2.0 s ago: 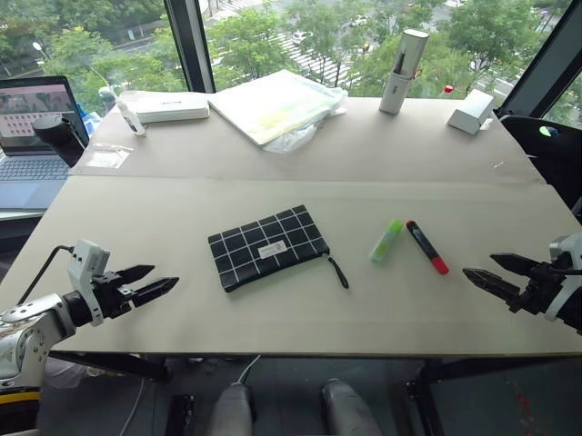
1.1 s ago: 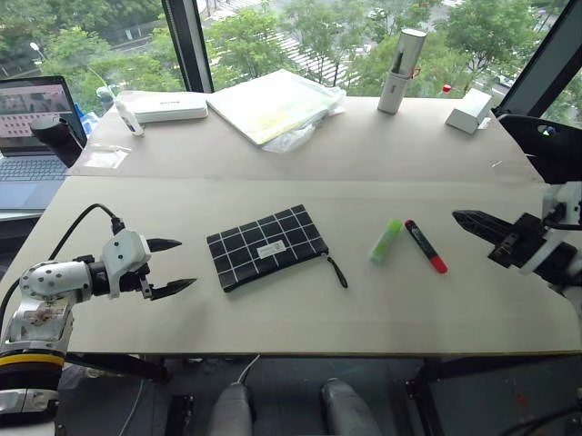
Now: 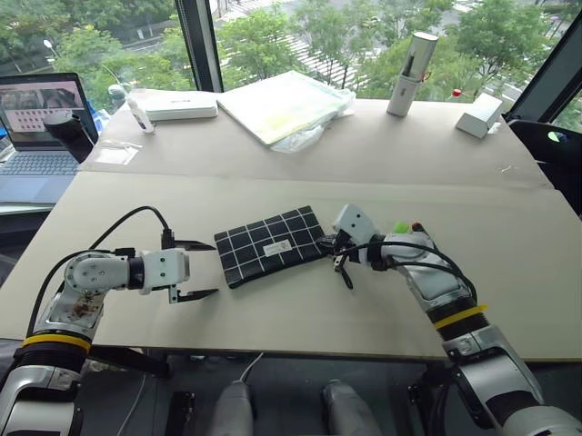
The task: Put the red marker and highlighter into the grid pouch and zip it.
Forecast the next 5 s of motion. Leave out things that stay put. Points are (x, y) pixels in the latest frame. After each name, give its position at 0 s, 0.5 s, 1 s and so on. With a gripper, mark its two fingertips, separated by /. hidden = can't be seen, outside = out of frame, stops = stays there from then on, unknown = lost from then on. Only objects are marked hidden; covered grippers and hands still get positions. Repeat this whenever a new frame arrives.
black grid pouch: (274, 246) (277, 244) (277, 244) (275, 236) (273, 228) (277, 223) (277, 222) (278, 221) (279, 221) stops
left gripper: (216, 248)/(219, 290) (246, 239)/(248, 276) (259, 243)/(260, 272) (261, 243)/(264, 260) (264, 243)/(267, 248) (269, 238)/(272, 242) (271, 237)/(274, 241) (272, 236)/(274, 240) (273, 236)/(275, 239) stops
right gripper: (318, 239)/(315, 243) (317, 240)/(314, 243) (316, 239)/(313, 243) (332, 212)/(324, 221) (348, 184)/(335, 199) (340, 212)/(325, 228) (333, 221)/(323, 231) (322, 226)/(317, 231) (307, 234)/(304, 237) (301, 238)/(298, 242) (295, 243)/(292, 247)

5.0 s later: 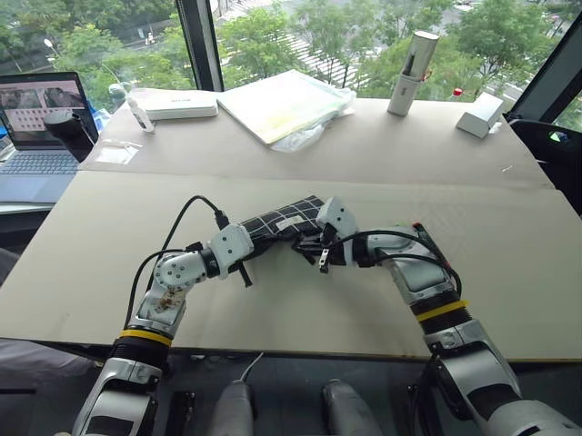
black grid pouch: (283, 223) (283, 222) (284, 221) (285, 219) (290, 219) (296, 220) (303, 221) (301, 222) stops
red and black marker: (433, 250) (436, 251) (436, 251) (436, 251) (436, 251) (436, 251) (436, 251) (436, 251) (447, 229) (370, 220) (375, 221)
left gripper: (276, 234)/(278, 238) (276, 233)/(278, 237) (276, 232)/(278, 236) (276, 231)/(278, 234) (279, 230)/(280, 233) stops
right gripper: (295, 243)/(292, 247) (287, 242)/(283, 251) (283, 239)/(275, 255) (278, 236)/(268, 259) (342, 236)/(324, 261) (414, 239)/(388, 258) (467, 240)/(436, 253) (444, 249)/(427, 256) (449, 230)/(442, 234) (369, 215)/(367, 225) (374, 214)/(372, 226)

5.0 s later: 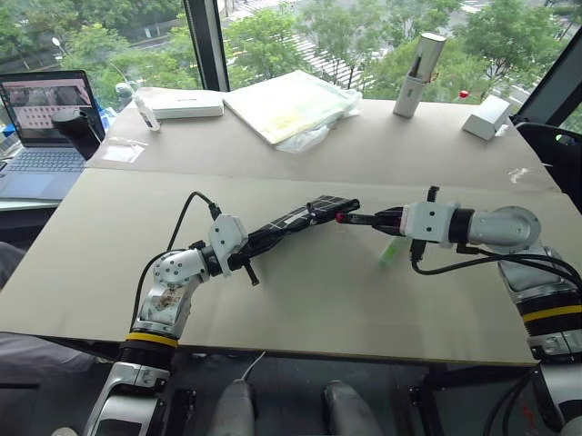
black grid pouch: (298, 219) (300, 223) (300, 224) (295, 226) (299, 226) (299, 228) stops
red and black marker: (375, 221) (380, 220) (344, 223) hidden hidden hidden hidden hidden hidden hidden hidden
green highlighter: (397, 244) (397, 244) (397, 244) (397, 244) (397, 244) (397, 244) (397, 244) (395, 244) (394, 244) (391, 243) (381, 239)
right gripper: (374, 214)/(372, 226) (379, 213)/(377, 225) (343, 218)/(342, 228) (292, 227)/(292, 236) (307, 213)/(305, 238) (396, 191)/(385, 217) (398, 238)/(375, 249) (401, 236)/(380, 245) (399, 238)/(379, 244) (397, 239)/(377, 244) (388, 238)/(372, 245)

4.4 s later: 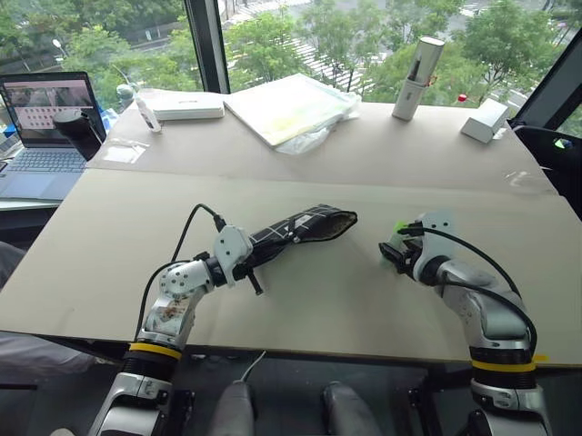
green highlighter: (393, 243) (383, 240) (373, 237) (390, 206) (372, 224) (346, 233) (324, 232) hidden hidden hidden hidden
left gripper: (285, 240)/(286, 243) (284, 240)/(286, 243) (284, 240)/(286, 243) (284, 239)/(286, 243) (286, 237)/(288, 241) (288, 237)/(290, 241) (288, 237)/(290, 241) (287, 237)/(289, 241) (289, 249)/(291, 252) (289, 255)/(291, 258) (289, 257)/(291, 260)
right gripper: (398, 239)/(378, 243) (390, 238)/(373, 245) (382, 237)/(368, 246) (400, 212)/(388, 221) (381, 220)/(375, 235) (343, 225)/(341, 243) (316, 213)/(311, 241) (346, 204)/(339, 233) (315, 203)/(297, 219) (298, 230)/(283, 243) (294, 241)/(287, 250)

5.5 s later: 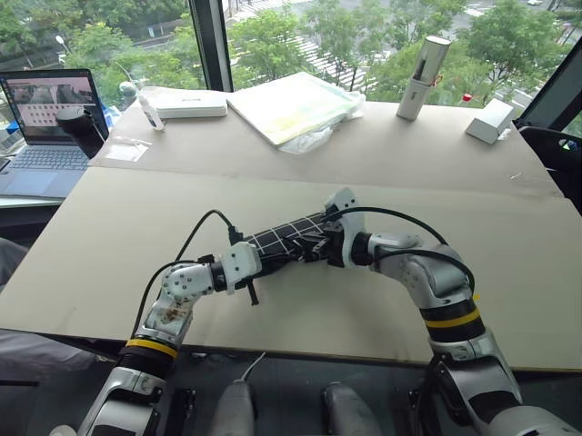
black grid pouch: (294, 239) (294, 238) (294, 239) (292, 239) (290, 240) (293, 234) (297, 226) (301, 224) (300, 224) (312, 235) (317, 252)
left gripper: (289, 256)/(291, 260) (289, 255)/(291, 259) (289, 255)/(291, 259) (290, 257)/(291, 261) (290, 259)/(292, 263) (290, 250)/(292, 254) (289, 238)/(291, 242) (287, 233)/(289, 236) (287, 232)/(288, 235) (294, 234)/(295, 238) (298, 237)/(300, 261)
right gripper: (296, 238)/(293, 242) (326, 214)/(323, 219) (295, 239)/(281, 250) (294, 246)/(286, 253) (293, 253)/(290, 256) (312, 231)/(309, 234) (344, 204)/(340, 208) (379, 195)/(376, 198) (404, 196)/(400, 200) (423, 242)/(414, 256) (434, 259)/(422, 276)

